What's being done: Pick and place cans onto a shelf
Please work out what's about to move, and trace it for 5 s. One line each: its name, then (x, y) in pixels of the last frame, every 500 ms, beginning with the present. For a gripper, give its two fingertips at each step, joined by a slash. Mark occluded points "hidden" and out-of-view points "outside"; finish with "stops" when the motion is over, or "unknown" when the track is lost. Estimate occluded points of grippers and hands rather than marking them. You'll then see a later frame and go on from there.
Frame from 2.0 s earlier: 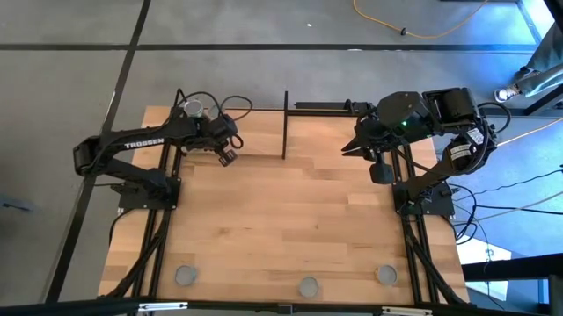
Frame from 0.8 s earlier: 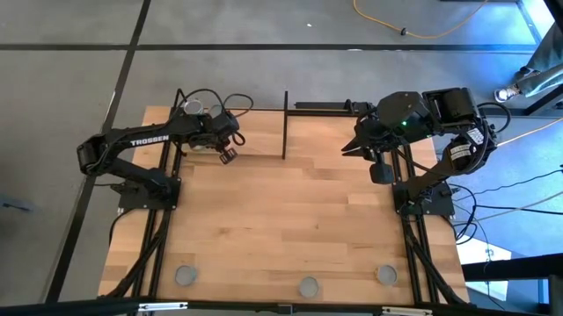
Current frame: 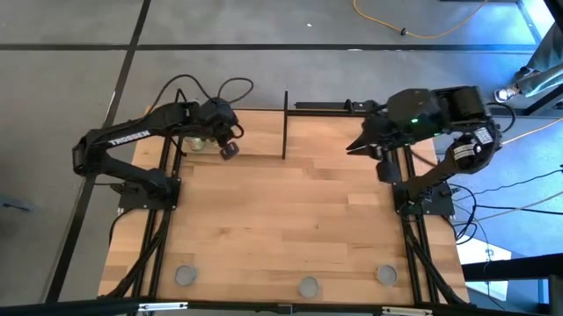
robot's left gripper: (234, 134)/(235, 136) (235, 172)/(236, 174) stops
robot's right gripper: (348, 154)/(348, 150) (372, 165)/(372, 162) (374, 141)/(376, 140) (367, 141)/(369, 140) (365, 141)/(368, 139) (359, 135)/(364, 133) (361, 135)/(366, 134) (363, 137)/(363, 137) (363, 133)/(364, 133) (346, 151)/(346, 151) (316, 184)/(316, 184)

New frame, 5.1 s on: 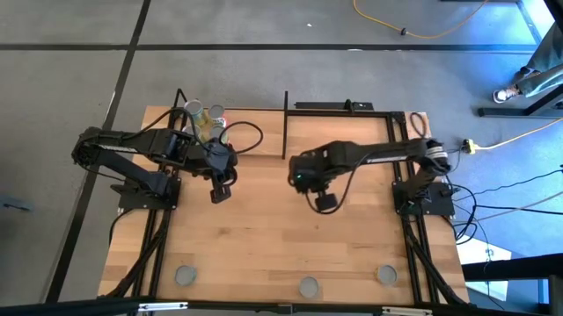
robot's left gripper: (235, 175)/(236, 177) (233, 174)/(234, 176) (231, 175)/(231, 177) (230, 175)/(230, 177) (230, 175)/(230, 177) (234, 175)/(233, 176) (251, 179)/(251, 183) (274, 189)/(275, 193) stops
robot's right gripper: (310, 187)/(309, 187) (286, 207)/(286, 207) (285, 212)/(285, 211) (286, 209)/(284, 206) (285, 195)/(284, 191) (316, 184)/(315, 180) (342, 169)/(341, 164) (341, 157)/(341, 153) stops

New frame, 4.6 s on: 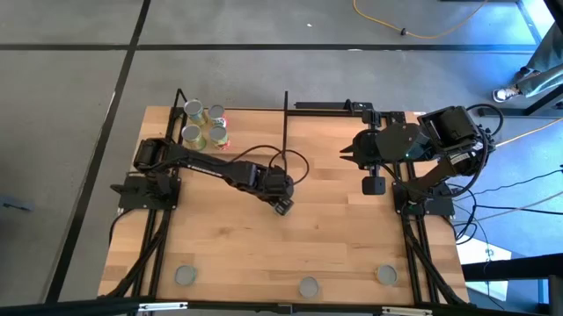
can with orange-brown label: (281, 205) (281, 205) hidden hidden hidden hidden hidden hidden (254, 137) stops
robot's left gripper: (276, 194)/(278, 196) (275, 193)/(278, 195) (274, 196)/(276, 199) (275, 195)/(278, 198) (278, 201)/(280, 203) (274, 199)/(274, 199) (267, 164)/(267, 164) (258, 134)/(258, 134) (250, 130)/(250, 130) (245, 130)/(247, 131) (251, 126)/(253, 128)

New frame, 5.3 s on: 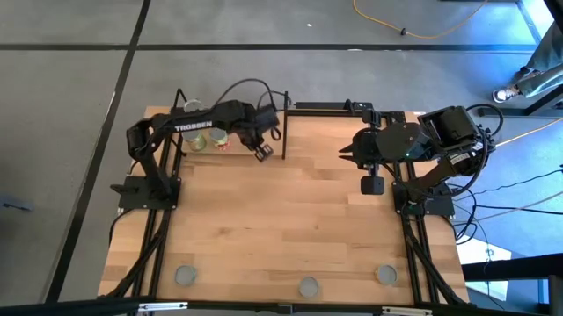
can with orange-brown label: (252, 138) hidden hidden hidden hidden hidden hidden hidden (243, 119) stops
robot's left gripper: (256, 144)/(256, 144) (257, 145)/(257, 145) (254, 142)/(254, 142) (246, 130)/(246, 130) (244, 126)/(244, 126) (250, 134)/(250, 134) (245, 126)/(245, 126) (259, 145)/(259, 145) (253, 179)/(253, 179) (247, 202)/(247, 202) (241, 220)/(241, 220)
robot's right gripper: (339, 157)/(339, 152) (339, 157)/(339, 152) (339, 157)/(340, 152) (339, 157)/(340, 152) (339, 157)/(340, 152) (339, 157)/(339, 152) (339, 157)/(339, 152) (341, 164)/(341, 159) (344, 191)/(344, 187) (354, 214)/(353, 210) (366, 230)/(365, 226)

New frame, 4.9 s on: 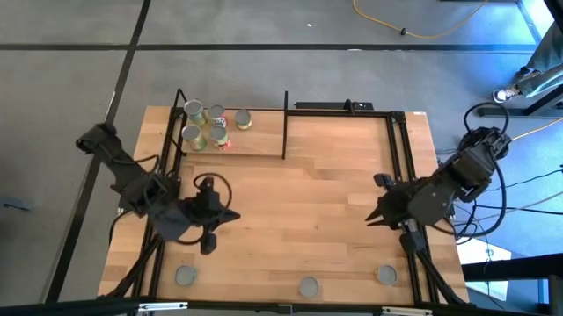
can with red and white label: (309, 287) (309, 287) (309, 287) (309, 287) (309, 287) (309, 287) (307, 282) (299, 271) (280, 242) (265, 186) (259, 151)
robot's left gripper: (241, 216)/(241, 216) (242, 234)/(242, 234) (237, 247)/(237, 247) (235, 250)/(235, 250) (234, 253)/(234, 253) (234, 253)/(234, 253) (234, 253)/(234, 253) (234, 253)/(234, 253) (232, 248)/(232, 248) (230, 215)/(230, 215) (231, 188)/(231, 188)
robot's right gripper: (368, 226)/(366, 222) (351, 254)/(349, 250) (329, 262)/(328, 259) (324, 275)/(323, 274) (313, 282)/(312, 275) (312, 280)/(310, 274) (308, 276)/(307, 270) (298, 263)/(298, 263) (279, 233)/(279, 233) (267, 177)/(267, 176) (261, 142)/(261, 142)

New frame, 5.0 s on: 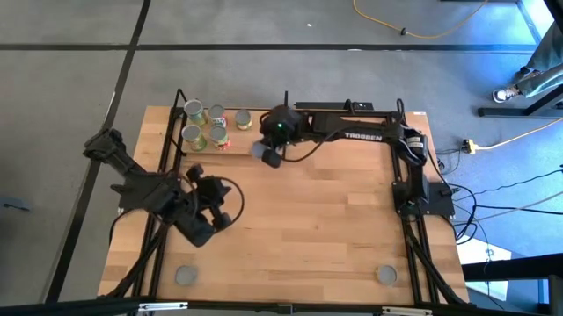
robot's left gripper: (231, 188)/(231, 188) (230, 180)/(230, 180) (230, 180)/(230, 180) (230, 180)/(230, 180) (230, 180)/(230, 180) (230, 180)/(230, 180) (230, 180)/(230, 180) (230, 173)/(230, 173) (244, 157)/(244, 157) (257, 148)/(258, 148) (271, 146)/(271, 146)
robot's right gripper: (261, 142)/(261, 142) (257, 140)/(257, 139) (257, 136)/(257, 135) (257, 134)/(258, 132) (257, 133)/(257, 132) (255, 135)/(256, 132) (257, 149)/(257, 149) (255, 143)/(255, 143) (259, 116)/(259, 116) (287, 91)/(287, 91) (288, 94)/(288, 94)

